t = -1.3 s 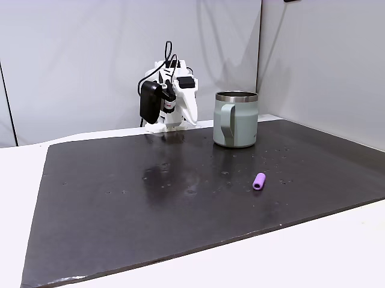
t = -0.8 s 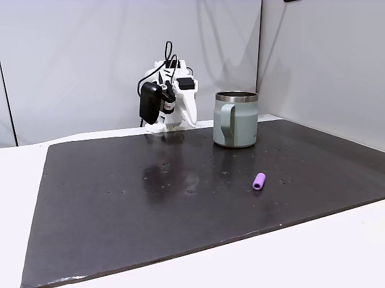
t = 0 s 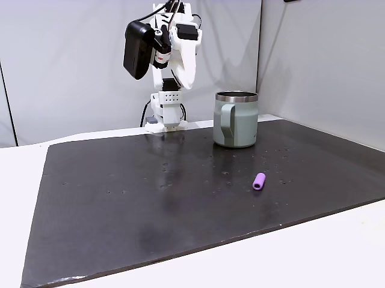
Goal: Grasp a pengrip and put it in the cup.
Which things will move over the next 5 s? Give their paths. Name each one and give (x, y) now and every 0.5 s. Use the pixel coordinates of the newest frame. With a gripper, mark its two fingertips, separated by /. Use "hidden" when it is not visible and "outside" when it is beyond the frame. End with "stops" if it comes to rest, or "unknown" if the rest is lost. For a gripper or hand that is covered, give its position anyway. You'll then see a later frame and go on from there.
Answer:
purple pen grip: (259, 181) (259, 181) (259, 181) (259, 181) (261, 182) (260, 182) (254, 156) (247, 131) (242, 101) (242, 72) (238, 75)
white robot gripper: (188, 89)/(190, 87) (197, 119)/(208, 109) (218, 156)/(242, 148) (247, 177)/(276, 171) (254, 184)/(280, 179) (253, 182)/(272, 180) (247, 157)/(263, 155) (242, 131)/(253, 130) (238, 101)/(247, 99) (238, 72)/(246, 69) (235, 75)/(242, 73)

